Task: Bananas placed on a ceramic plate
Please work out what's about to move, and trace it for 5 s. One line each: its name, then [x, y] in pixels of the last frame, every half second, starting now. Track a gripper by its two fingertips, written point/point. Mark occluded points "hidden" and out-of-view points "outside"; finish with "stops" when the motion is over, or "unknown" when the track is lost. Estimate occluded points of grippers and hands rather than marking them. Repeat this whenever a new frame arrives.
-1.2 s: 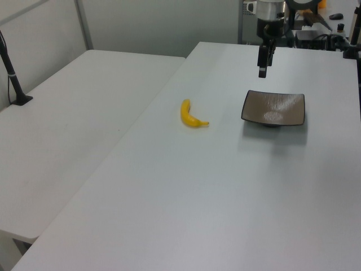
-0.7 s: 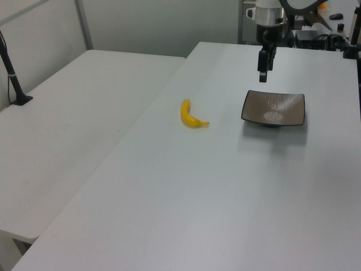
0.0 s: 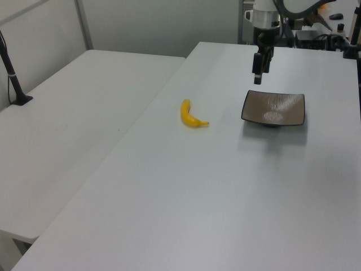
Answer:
yellow banana: [189, 116] [189, 116] [189, 116] [189, 116] [190, 117] [192, 117] [190, 111] [200, 99] [224, 90] [252, 82] [268, 91]
gripper: [264, 73]/[257, 84] [237, 80]/[219, 84] [221, 91]/[200, 91] [205, 109]/[184, 108] [199, 118]/[180, 117] [192, 118]/[185, 118] [190, 113]/[183, 113] [198, 100]/[192, 100] [225, 91]/[219, 93] [254, 83]/[250, 86] [273, 83]/[269, 90]

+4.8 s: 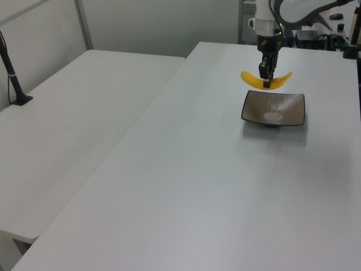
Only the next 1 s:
yellow banana: [266, 83] [273, 109] [274, 112]
gripper: [269, 83]/[267, 87] [275, 79]/[269, 90] [267, 72]/[259, 83]

